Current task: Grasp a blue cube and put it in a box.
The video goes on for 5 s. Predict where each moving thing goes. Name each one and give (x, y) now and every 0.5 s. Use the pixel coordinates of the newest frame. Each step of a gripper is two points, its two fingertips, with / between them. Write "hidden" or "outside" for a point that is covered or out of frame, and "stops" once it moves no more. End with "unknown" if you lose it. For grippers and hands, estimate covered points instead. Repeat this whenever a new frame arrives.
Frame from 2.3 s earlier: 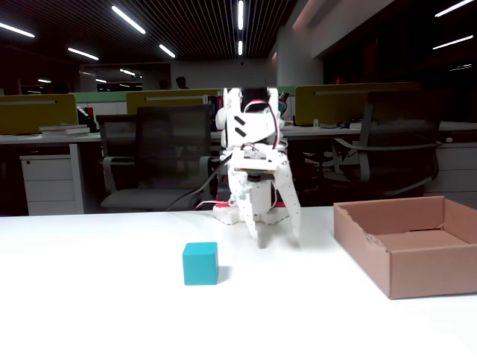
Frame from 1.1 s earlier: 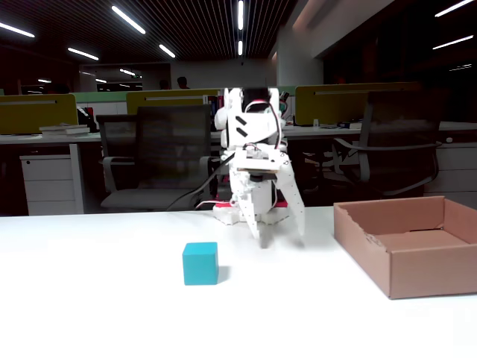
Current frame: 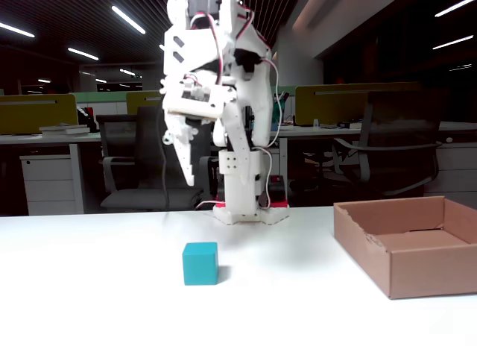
blue cube: (200, 263) (200, 263) (200, 263) (203, 263) (206, 263) (206, 261) (205, 223) (259, 183) (328, 146) (397, 108) (405, 154)
white robot gripper: (191, 184)/(246, 180) (185, 214)/(242, 208) (180, 244)/(238, 237) (182, 260)/(234, 254) (187, 263)/(229, 261) (187, 261)/(227, 261) (186, 221)/(225, 223) (240, 183)/(280, 180) (308, 147)/(349, 139) (376, 111)/(417, 98) (386, 156)/(425, 145)

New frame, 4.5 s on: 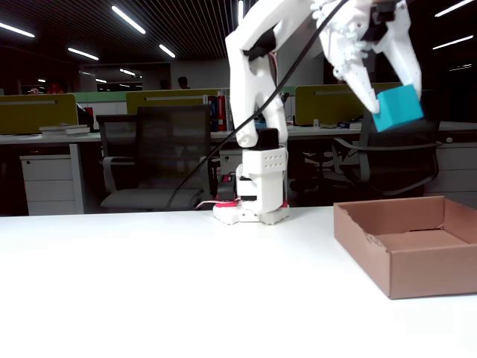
blue cube: (397, 108) (405, 154) (413, 200) (417, 234) stops
white robot gripper: (376, 111)/(417, 98) (386, 156)/(425, 145) (396, 201)/(433, 192) (400, 232)/(439, 225) (392, 217)/(436, 210) (356, 172)/(405, 162) (312, 141)/(359, 128) (282, 164)/(327, 151) (275, 187)/(319, 177) (268, 209)/(311, 202) (262, 228)/(303, 223)

